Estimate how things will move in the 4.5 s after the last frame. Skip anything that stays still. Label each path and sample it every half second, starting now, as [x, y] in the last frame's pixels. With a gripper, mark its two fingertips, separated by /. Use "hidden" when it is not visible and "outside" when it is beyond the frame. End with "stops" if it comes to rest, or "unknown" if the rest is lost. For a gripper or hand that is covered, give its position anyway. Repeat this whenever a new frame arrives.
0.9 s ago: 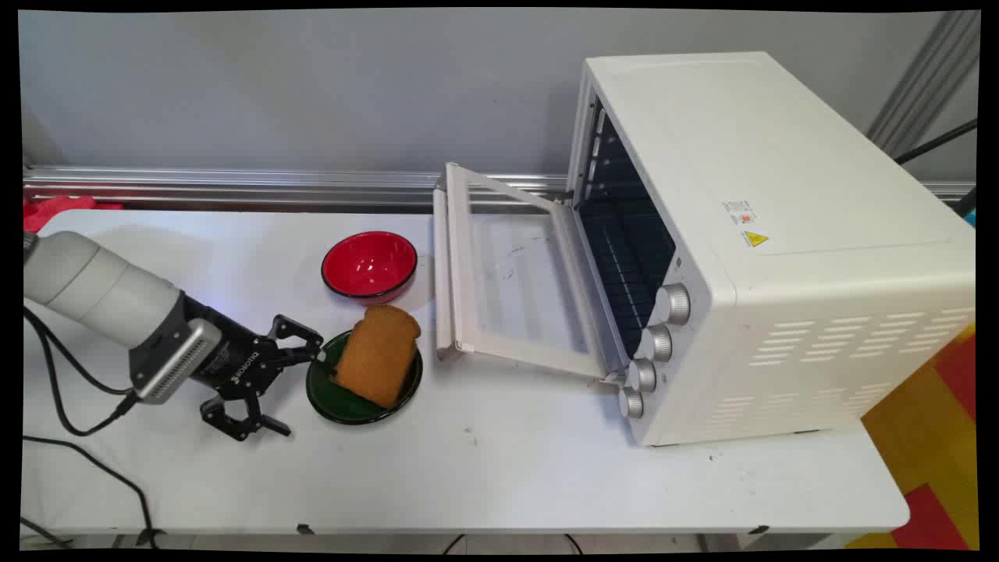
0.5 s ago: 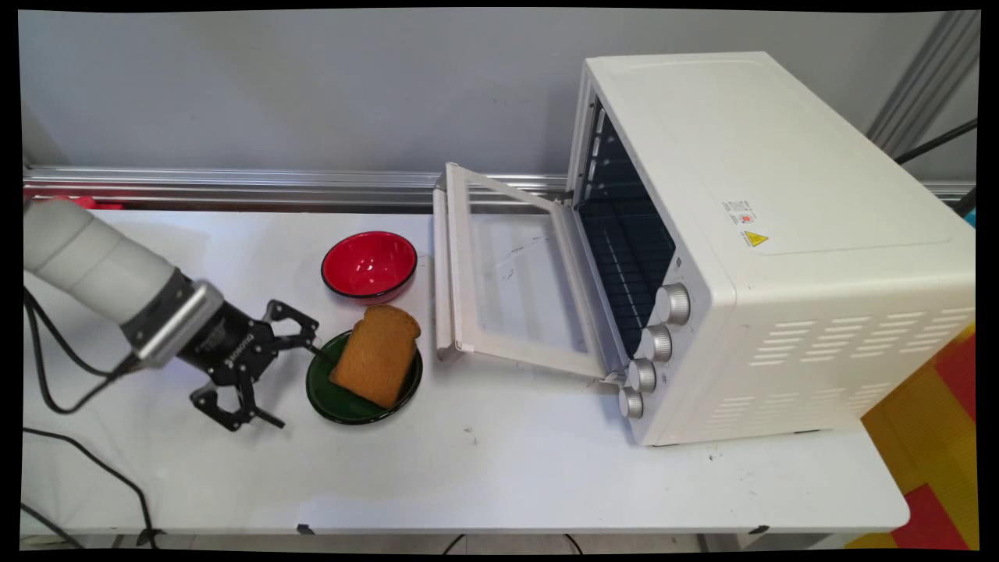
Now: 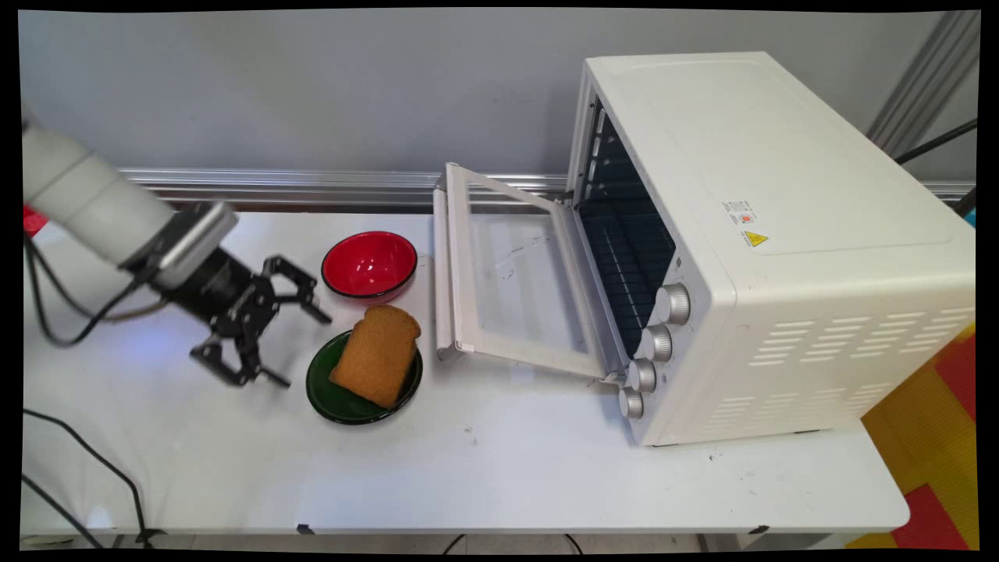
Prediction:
white oven door with glass window: [514, 275] [514, 275] [514, 275] [514, 275] [514, 275] [514, 275] [514, 275] [518, 269] [529, 258] [554, 239]
black robot gripper: [329, 322]/[289, 386] [353, 241]/[331, 292] [372, 209]/[364, 248] [385, 223]/[381, 237] [392, 244]/[389, 251] [412, 258]/[409, 266] [432, 272]/[429, 281] [441, 256]/[438, 263] [457, 231]/[454, 240] [492, 191]/[489, 201]

